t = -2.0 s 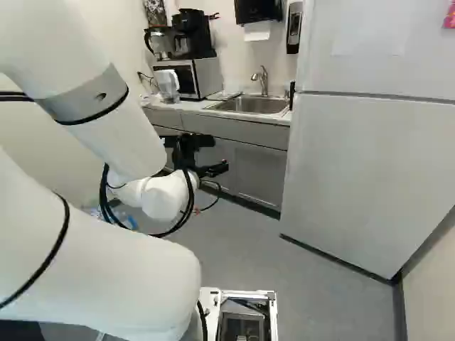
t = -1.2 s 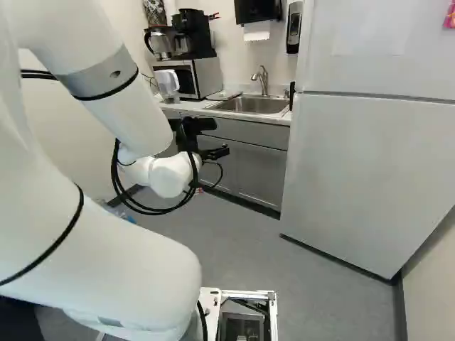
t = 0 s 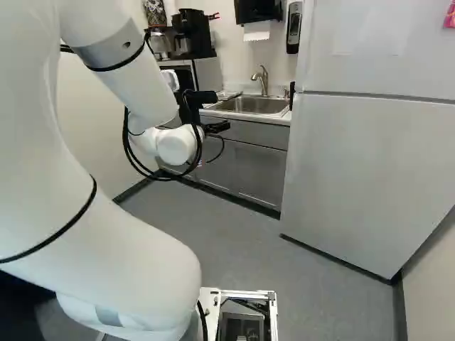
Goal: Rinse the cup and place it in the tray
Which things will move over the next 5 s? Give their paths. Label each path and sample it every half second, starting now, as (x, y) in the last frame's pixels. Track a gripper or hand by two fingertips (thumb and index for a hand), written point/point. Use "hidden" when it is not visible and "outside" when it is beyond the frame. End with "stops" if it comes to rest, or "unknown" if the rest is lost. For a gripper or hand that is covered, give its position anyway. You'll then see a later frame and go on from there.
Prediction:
black robot gripper: (195, 119)/(228, 122) (195, 112)/(229, 116) (195, 108)/(230, 112) (195, 103)/(230, 107) (194, 98)/(229, 101) (193, 93)/(228, 96) (192, 87)/(228, 90) (190, 82)/(227, 85) (188, 77)/(226, 79) (186, 71)/(226, 73) (184, 65)/(226, 67)

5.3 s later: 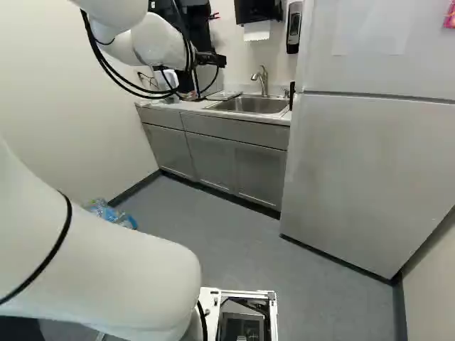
dark blue cup: (296, 96) (296, 96) (299, 98) (306, 100) (320, 104) (334, 107) (340, 109) (328, 110) (312, 110) (296, 111) (280, 112)
metal faucet handle: (264, 70) (264, 70) (265, 71) (268, 72) (276, 73) (282, 74) (280, 75) (266, 75) (248, 76) (230, 77) (210, 80)

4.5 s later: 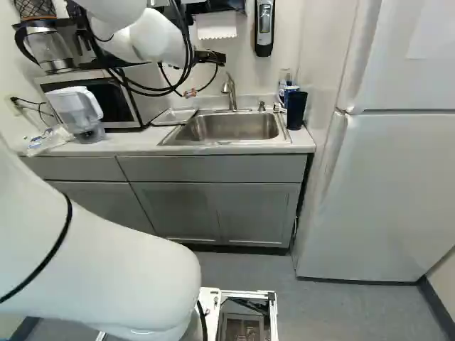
dark blue cup: (296, 111) (280, 112) (278, 113) (277, 115) stops
metal faucet handle: (230, 77) (210, 80) (205, 81) (200, 83) (196, 84) stops
black robot gripper: (183, 59)/(225, 60) (183, 59)/(225, 60) (183, 59)/(225, 60) (183, 59)/(225, 60) (183, 59)/(225, 61) (183, 61)/(225, 62) (184, 63)/(225, 63) (185, 67)/(225, 65) (185, 70)/(224, 68) (188, 76)/(224, 74) (189, 79)/(225, 77)
human hand on the left: outside outside outside outside outside outside outside (454, 202)/(404, 222) (435, 197)/(386, 207) (426, 193)/(377, 200) (427, 197)/(377, 202)
human hand on the right: outside outside outside outside outside outside outside (454, 252)/(415, 277) (440, 228)/(398, 256) (431, 220)/(388, 247) (433, 222)/(382, 249)

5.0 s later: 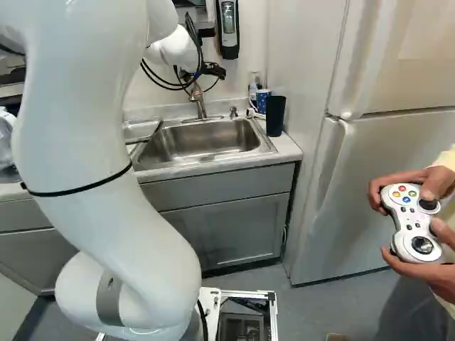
black robot gripper: (189, 79)/(225, 77) (191, 79)/(225, 78) (193, 79)/(226, 78) (194, 79)/(226, 78) (194, 77)/(226, 76) (194, 75)/(225, 74) (193, 74)/(224, 73) (189, 74)/(222, 73) (183, 76)/(217, 75) (178, 81)/(213, 81) (175, 91)/(211, 91)
human hand on the left: (427, 197)/(377, 202) (422, 191)/(378, 205) (428, 201)/(379, 207) (428, 203)/(380, 209) (426, 204)/(380, 209) (425, 204)/(380, 210) (425, 204)/(380, 210) (426, 207)/(379, 214) (440, 220)/(387, 224) (452, 234)/(401, 243) (454, 238)/(405, 253)
human hand on the right: (433, 222)/(382, 249) (432, 224)/(384, 251) (434, 227)/(386, 253) (438, 232)/(390, 255) (437, 233)/(390, 255) (439, 234)/(390, 256) (446, 234)/(392, 258) (450, 237)/(392, 261) (453, 254)/(400, 276) (454, 285)/(413, 303) (454, 300)/(414, 315)

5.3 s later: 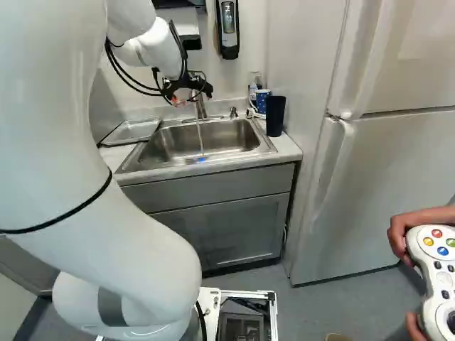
black robot gripper: (174, 98)/(210, 98) (175, 108)/(212, 108) (177, 112)/(213, 112) (183, 113)/(219, 113) (193, 113)/(230, 114) (204, 114)/(241, 116) (216, 116)/(252, 118) (225, 116)/(262, 119) (232, 114)/(268, 119) (239, 112)/(275, 119) (244, 111)/(280, 120)
human hand on the left: (454, 238)/(402, 254) (454, 238)/(398, 250) (454, 241)/(403, 253) (454, 244)/(410, 254) (454, 241)/(410, 250) (453, 241)/(409, 246) (451, 244)/(407, 244) (451, 245)/(406, 245) (451, 247)/(405, 247) (451, 249)/(403, 248) (451, 250)/(401, 249)
human hand on the right: (454, 302)/(410, 315) (454, 299)/(405, 311) (454, 303)/(410, 316) (454, 306)/(413, 319) (454, 303)/(415, 315) (454, 300)/(414, 311) (454, 297)/(412, 307) (454, 298)/(411, 306) (454, 302)/(409, 307) (454, 306)/(407, 307) (452, 312)/(404, 307)

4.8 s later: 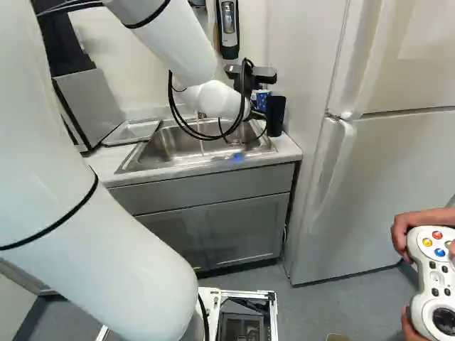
black robot gripper: (243, 112)/(279, 119) (246, 110)/(281, 121) (249, 109)/(284, 122) (252, 108)/(287, 123) (255, 108)/(290, 121) (257, 108)/(292, 120) (257, 107)/(291, 118) (257, 106)/(290, 116) (258, 106)/(290, 116) (260, 107)/(289, 116) (265, 109)/(285, 115)
human hand on the right: (454, 309)/(405, 308) (449, 317)/(402, 306) (444, 325)/(400, 305) (442, 330)/(398, 303) (450, 324)/(402, 303) (454, 318)/(405, 303) (454, 314)/(405, 303) stops

